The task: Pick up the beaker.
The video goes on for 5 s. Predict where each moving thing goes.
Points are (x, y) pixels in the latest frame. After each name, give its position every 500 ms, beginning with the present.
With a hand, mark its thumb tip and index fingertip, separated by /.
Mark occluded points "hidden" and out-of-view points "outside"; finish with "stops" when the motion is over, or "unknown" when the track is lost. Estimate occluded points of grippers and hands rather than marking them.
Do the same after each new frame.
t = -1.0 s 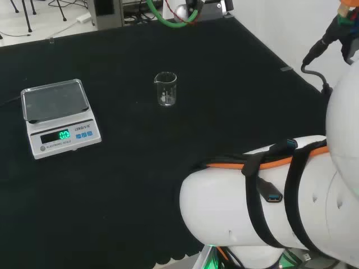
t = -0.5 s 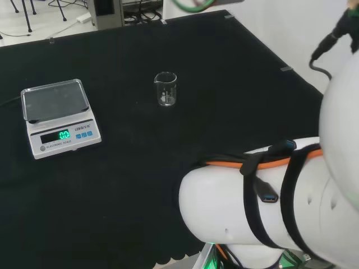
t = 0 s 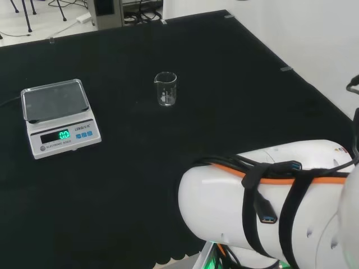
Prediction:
robot hand: outside outside (176, 19)/(218, 13) (171, 32)/(209, 27) (166, 35)/(202, 35) (162, 50)/(195, 53) (154, 66)/(185, 69) (148, 76)/(178, 77) (148, 85)/(178, 84) (151, 90)/(179, 88) (155, 95)/(179, 92)

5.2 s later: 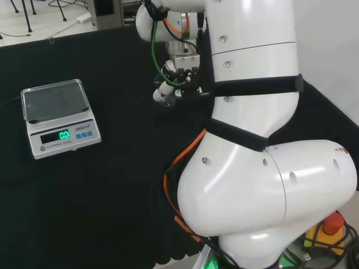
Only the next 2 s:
clear glass beaker: (166, 89) (166, 89) (167, 89) (164, 80) (154, 64)
robot hand: (158, 97)/(178, 94) (155, 95)/(175, 96) (153, 92)/(172, 97) (150, 83)/(170, 88) (139, 67)/(161, 73)

